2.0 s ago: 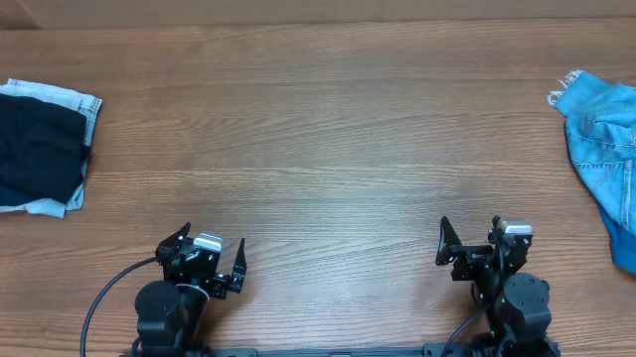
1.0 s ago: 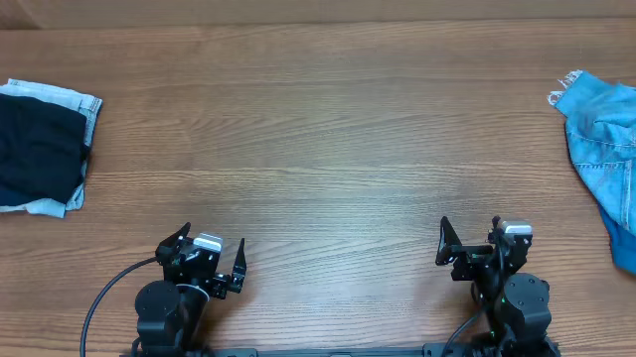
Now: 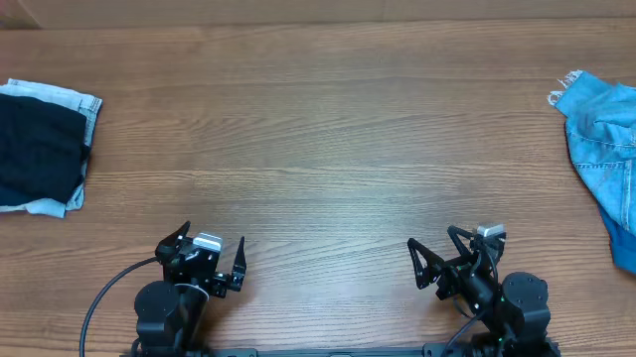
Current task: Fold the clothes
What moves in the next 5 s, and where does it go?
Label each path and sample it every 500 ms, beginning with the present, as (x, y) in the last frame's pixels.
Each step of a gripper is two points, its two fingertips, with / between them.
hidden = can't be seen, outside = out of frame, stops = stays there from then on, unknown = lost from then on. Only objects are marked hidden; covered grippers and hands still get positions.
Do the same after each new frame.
light blue jeans: (606, 144) (606, 144) (606, 144) (606, 144) (606, 144) (606, 142) (606, 124) (571, 102) (460, 117) (403, 130) (384, 140)
dark blue shirt: (620, 203) (620, 203) (620, 203) (620, 203) (620, 203) (619, 202) (616, 198) (613, 190) (610, 178) stops
robot's left gripper: (190, 225)/(241, 240) (204, 212)/(254, 230) (169, 152)/(228, 154) (192, 151)/(243, 144) (201, 160)/(248, 152) (201, 161)/(248, 153) (201, 163)/(248, 154) (207, 163)/(253, 153) (182, 111)/(240, 120) (167, 131)/(232, 149) (167, 134)/(232, 153)
robot's right gripper: (409, 245)/(448, 231) (407, 219)/(446, 215) (467, 121)/(510, 147) outside outside outside outside outside (410, 52)/(411, 52) (398, 70)/(399, 70) (268, 167)/(289, 151)

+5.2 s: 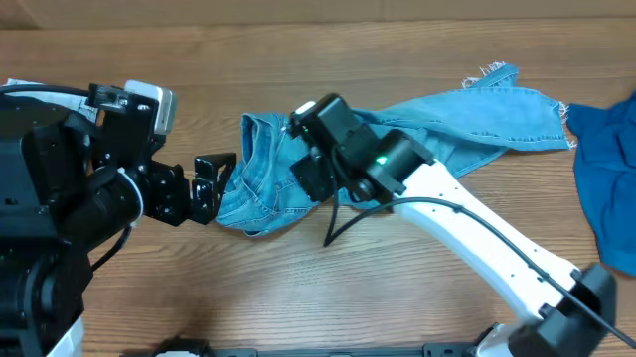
light blue jeans: (376, 145) (371, 153) (354, 146) (335, 135) (320, 129) (311, 129) (303, 129) (297, 129) (294, 128) (287, 119) (290, 98)
robot's left gripper: (166, 136)/(231, 155) (207, 141)/(256, 136) (260, 123)/(290, 100) (262, 84)/(262, 84) (211, 80)/(211, 79) (172, 74)/(172, 74) (170, 79)/(170, 79) (170, 80)/(170, 79) (168, 80)/(171, 79) (154, 57)/(154, 57) (112, 24)/(112, 24)
robot's right gripper: (296, 179)/(322, 160) (381, 137)/(429, 140) (384, 139)/(431, 144) (392, 145)/(444, 150) (462, 123)/(507, 146) (449, 143)/(467, 153) (503, 92)/(512, 98) (422, 146)/(448, 165) (431, 148)/(438, 155) (509, 102)/(509, 102) (554, 104)/(554, 104)

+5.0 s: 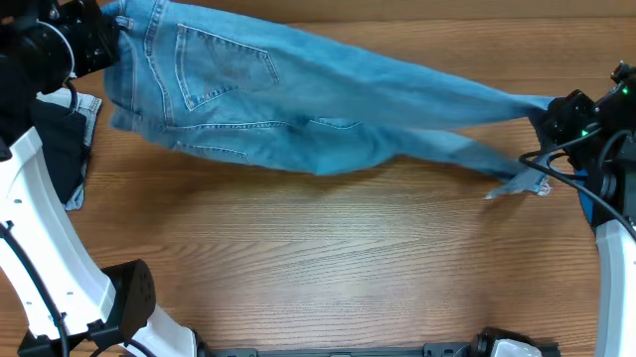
light blue jeans: (290, 98) (299, 107) (317, 66) (351, 93) (345, 127) (350, 140) (353, 146) (353, 146) (351, 146) (346, 148) (344, 148)
robot's left gripper: (112, 24)/(112, 24) (123, 38)/(123, 38) outside outside (205, 72)/(213, 70) (200, 60)/(222, 62) (232, 121)/(258, 124) (207, 101)/(242, 99) (256, 163)/(256, 163) (284, 182)/(285, 182) (250, 158)/(257, 159)
robot's right gripper: (554, 104)/(554, 104) (558, 90)/(558, 91) (576, 1)/(576, 1) (519, 71)/(519, 72) (490, 138)/(491, 139) (523, 184)/(528, 186) (503, 139)/(546, 165) (486, 166)/(525, 191) (481, 165)/(516, 189) (486, 158)/(527, 187) (496, 178)/(526, 206)

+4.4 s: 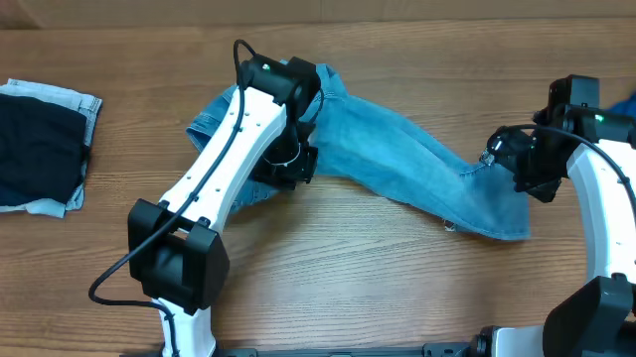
light blue jeans: (346, 148) (345, 148) (349, 148) (363, 149) (363, 150) (363, 150) (363, 150) (362, 151) (340, 170) (318, 186) (306, 188)
robot's left gripper: (291, 194)/(291, 194) (252, 159)/(259, 160) (248, 158)/(257, 159) (248, 160)/(256, 161) (293, 168)/(296, 169) (201, 165)/(259, 165) (253, 229)/(290, 228) (275, 233)/(285, 232) (262, 271)/(263, 271) (209, 270)/(209, 270) (169, 252)/(169, 252)
robot's right gripper: (481, 160)/(519, 185) (514, 166)/(549, 199) (497, 180)/(497, 181) (554, 115)/(580, 132) (490, 149)/(516, 169) (411, 154)/(444, 162) (420, 162)/(455, 170) (421, 165)/(456, 173) (423, 170)/(458, 178) (469, 148)/(513, 172) (492, 190)/(528, 222)

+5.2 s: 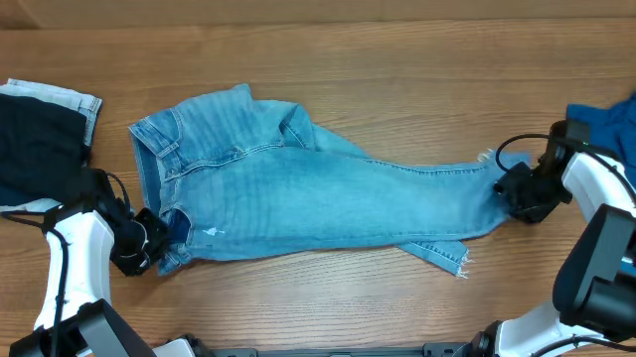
light blue jeans: (302, 187) (304, 187) (304, 186) (304, 182) (304, 185) (303, 186) (308, 176) (307, 186) (317, 189) (329, 189) (332, 188)
robot's left gripper: (167, 250)/(167, 250) (165, 252)/(166, 252) (165, 252)/(165, 252) (165, 252)/(165, 252) (165, 252)/(165, 252) (164, 252)/(165, 251) (164, 251)/(165, 251) (164, 252)/(165, 251) (164, 252)/(165, 252) (202, 209)/(203, 209) (246, 196)/(247, 196)
robot's right gripper: (495, 195)/(508, 209) (551, 172)/(564, 188) (476, 201)/(489, 234) (524, 173)/(527, 179) (517, 176)/(535, 207) (497, 198)/(501, 209) (529, 147)/(529, 148) (529, 216)/(531, 218) (534, 205)/(542, 215) (428, 163)/(434, 165) (447, 201)/(449, 202)

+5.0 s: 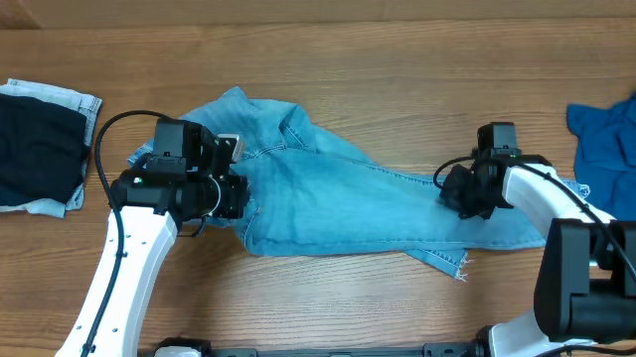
light blue jeans: (332, 188) (331, 187) (326, 190) (323, 192) (323, 192) (323, 190) (320, 189) (313, 195) (303, 199) (302, 201) (307, 205)
robot's left gripper: (246, 196)/(247, 196) (231, 193)/(234, 193) (170, 172)/(178, 171) (197, 161)/(212, 159) (279, 162)/(284, 162) (279, 164)/(284, 165) (279, 165)/(284, 166) (279, 165)/(284, 166) (279, 161)/(285, 163) (290, 154)/(297, 155) (290, 155)/(298, 156)
robot's right gripper: (447, 201)/(449, 202) (443, 215)/(451, 219) (419, 168)/(443, 177) (449, 174)/(476, 193) (462, 168)/(491, 194) (474, 175)/(489, 191) (480, 191)/(480, 191) (490, 247)/(490, 247) (476, 287)/(476, 287) (425, 282)/(431, 283) (424, 226)/(443, 233)

